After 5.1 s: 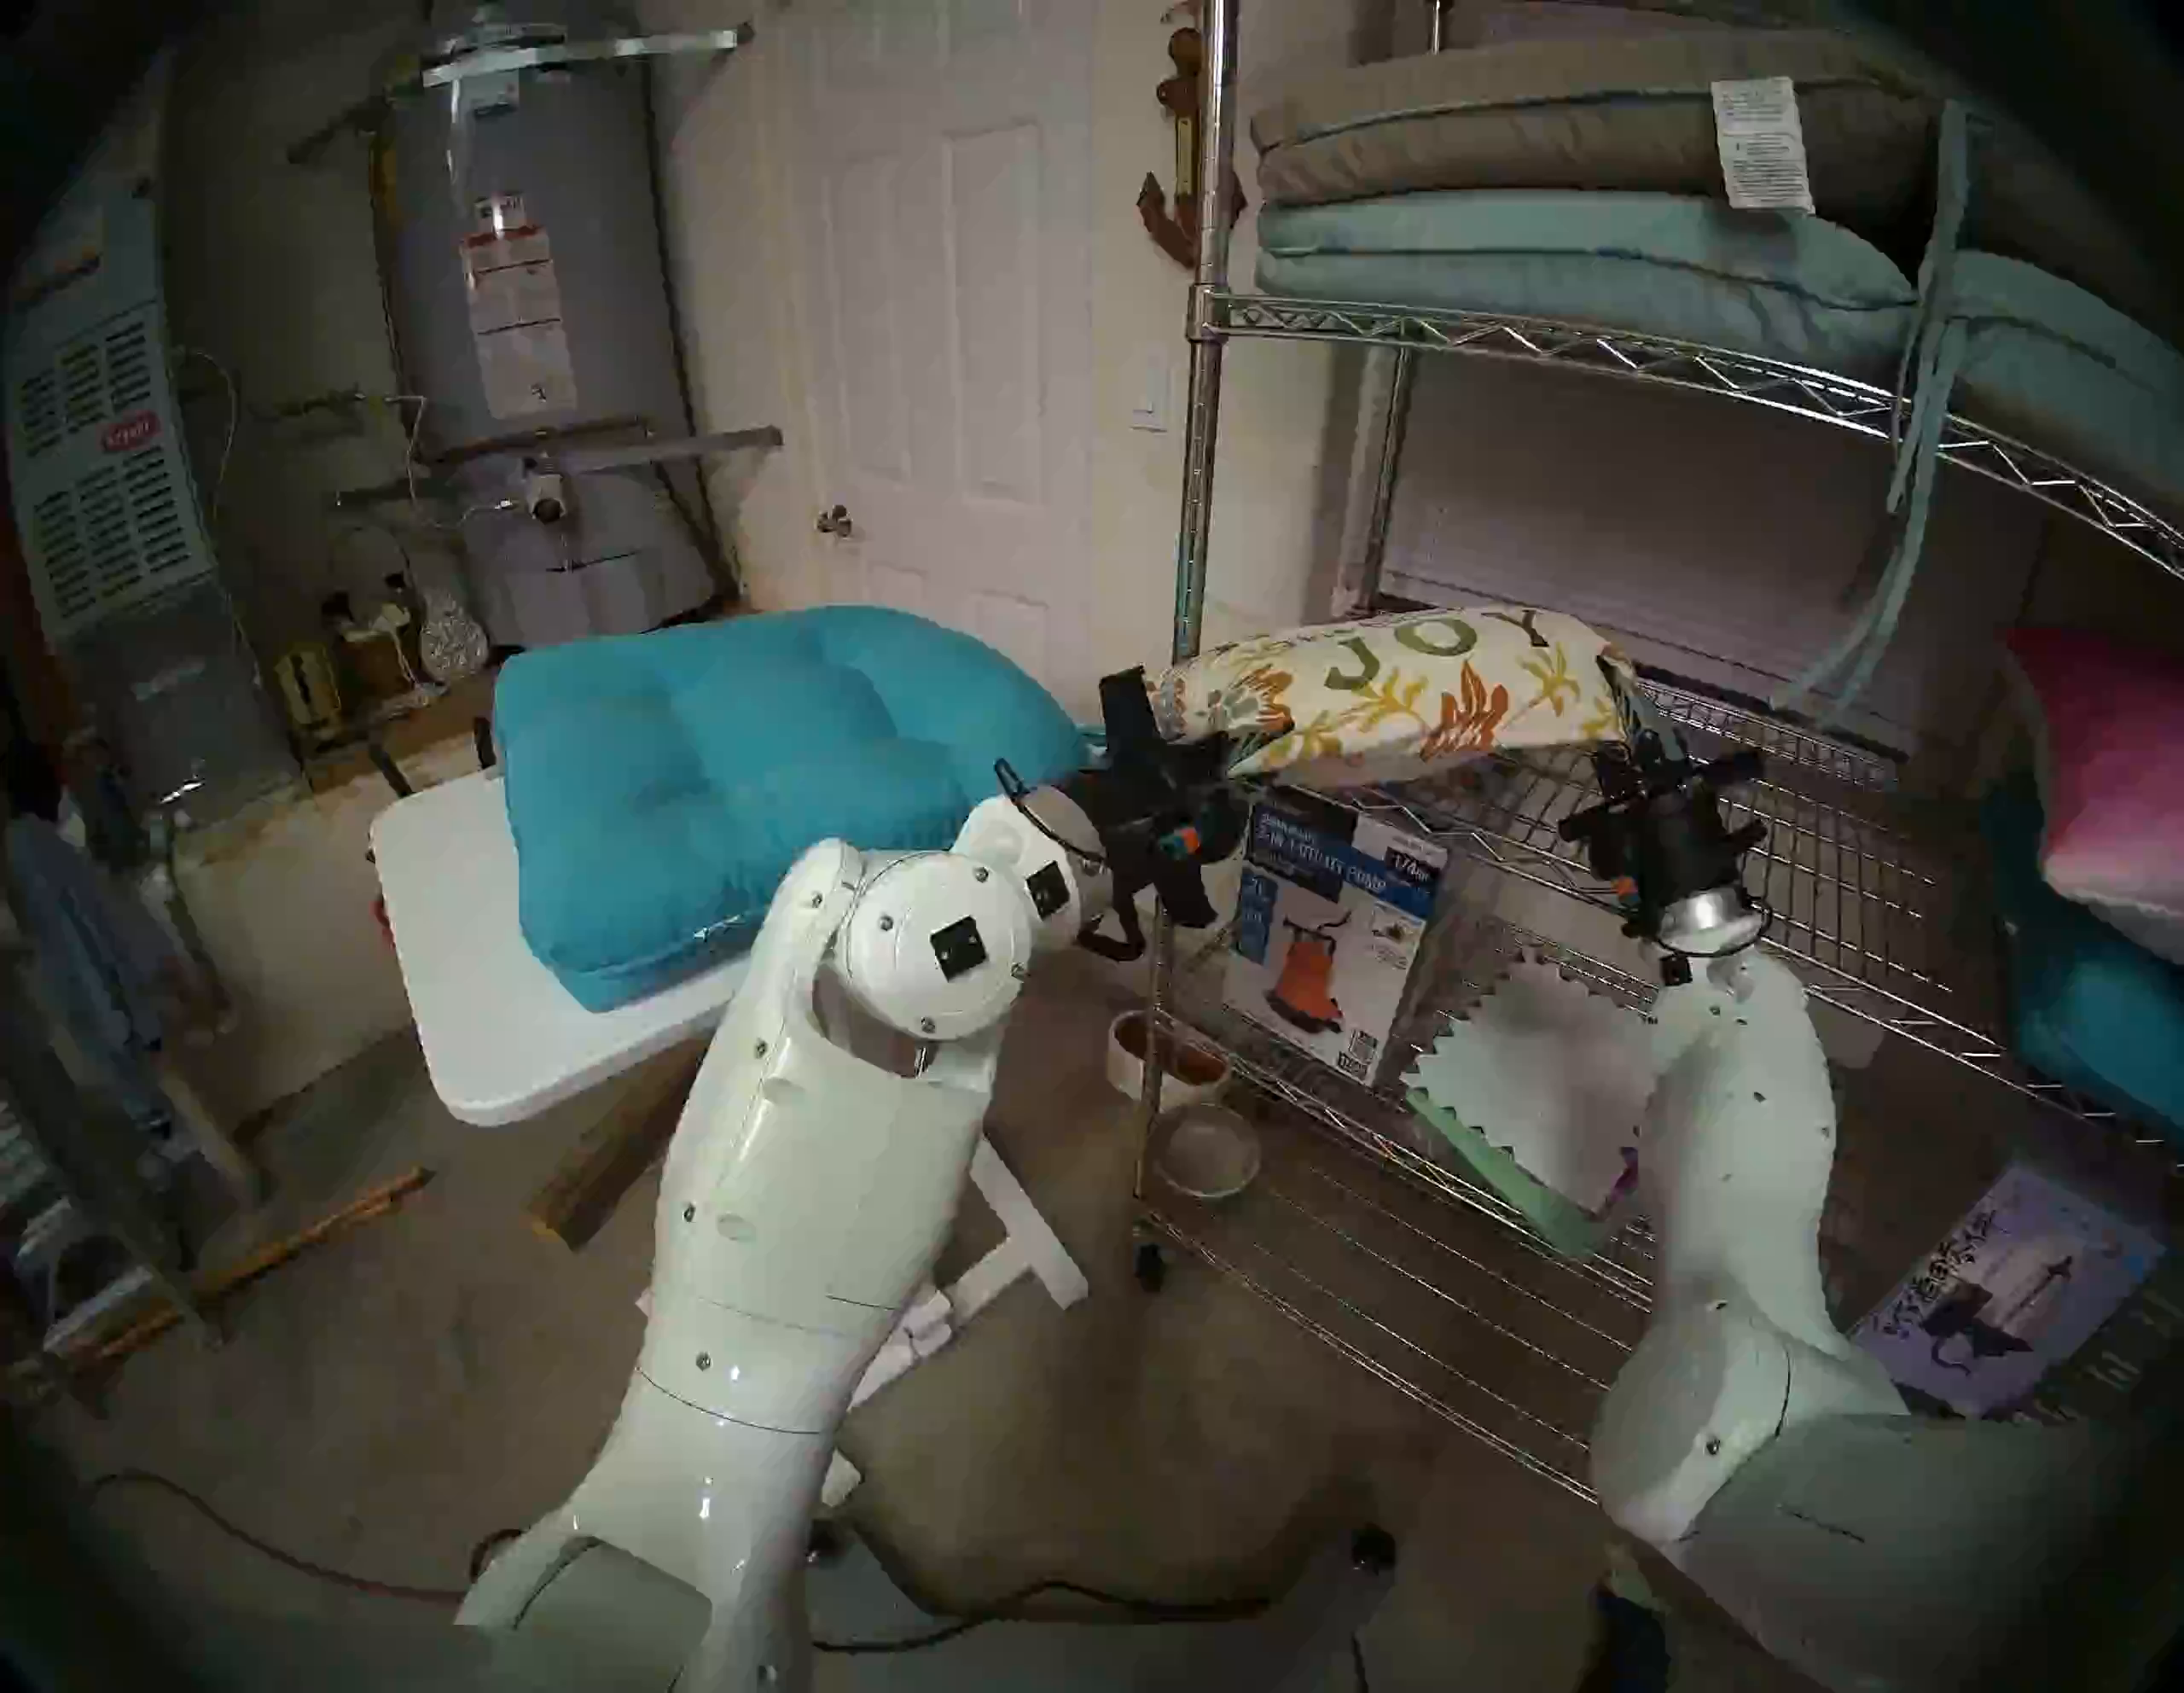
floral JOY cushion: [1392, 693] [1413, 676] [1454, 645] [1448, 641] [1447, 638] [1460, 638] [1487, 646] [1501, 652] stops
robot's left gripper: [1281, 733]/[1285, 746] [1291, 724]/[1294, 737] [1307, 690]/[1310, 704] [1291, 684]/[1294, 698] [1288, 675]/[1291, 685] [1324, 671]/[1327, 681] [1370, 688]/[1371, 697] [1391, 705]/[1392, 714] [1384, 690]/[1384, 698] stops
robot's right gripper: [1614, 662]/[1609, 664] [1640, 619]/[1636, 622] [1672, 559]/[1667, 562] [1652, 556]/[1648, 560] [1642, 560]/[1638, 564] [1661, 569]/[1657, 572] [1693, 589]/[1689, 592] [1712, 603]/[1709, 607] [1707, 620]/[1703, 623] [1700, 637]/[1697, 640] [1705, 650]/[1702, 654]

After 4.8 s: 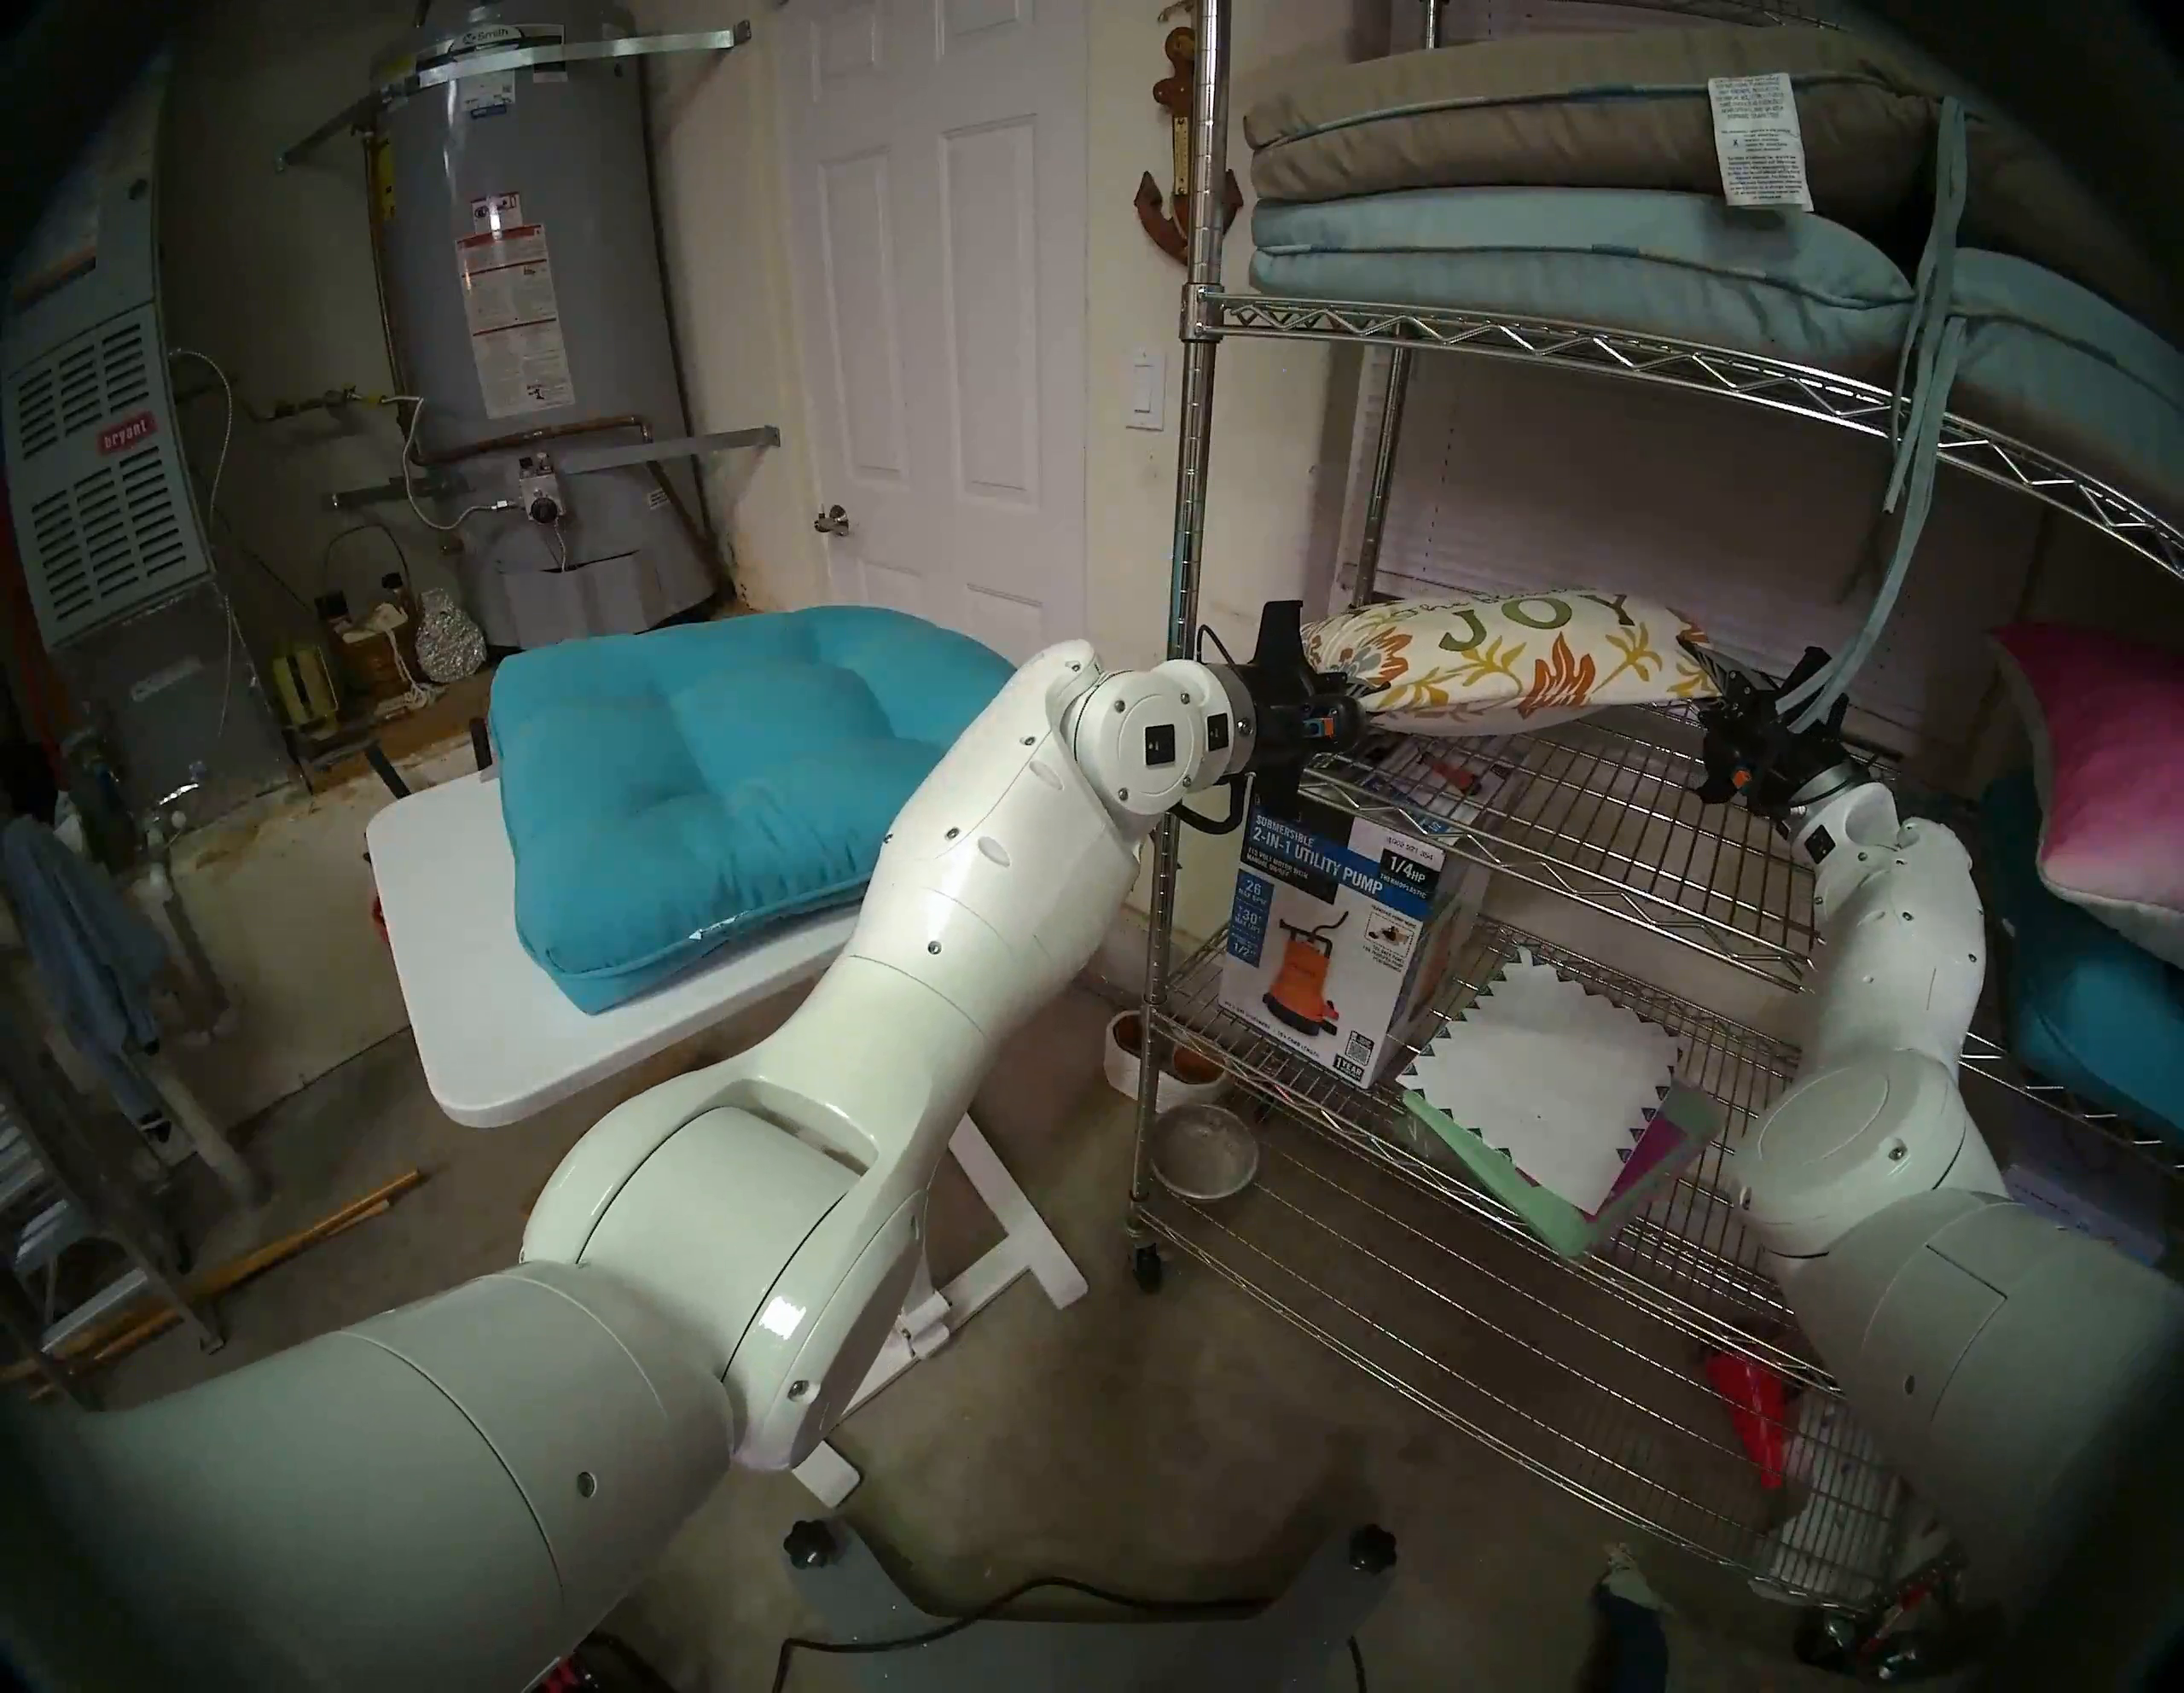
floral JOY cushion: [1505, 662] [1508, 666] [1508, 666] [1541, 685] [1574, 705] [1594, 717] stops
robot's left gripper: [1376, 691]/[1376, 699] [1376, 689]/[1376, 696] [1366, 691]/[1365, 697] [1193, 664]/[1186, 756] [1197, 633]/[1198, 727] [1254, 632]/[1259, 730] [1293, 655]/[1302, 755] [1284, 688]/[1300, 787] [1263, 727]/[1286, 826] [1248, 752]/[1278, 851] [1242, 763]/[1278, 862]
robot's right gripper: [1701, 645]/[1699, 649] [1706, 655]/[1703, 659] [1704, 659]/[1701, 663] [1899, 622]/[1835, 684] [1974, 586]/[1906, 612] [1966, 572]/[1892, 592] [1970, 568]/[1896, 582] [1985, 579]/[1920, 580] [1991, 587]/[1931, 579] outside/[1953, 587] outside/[1986, 640]

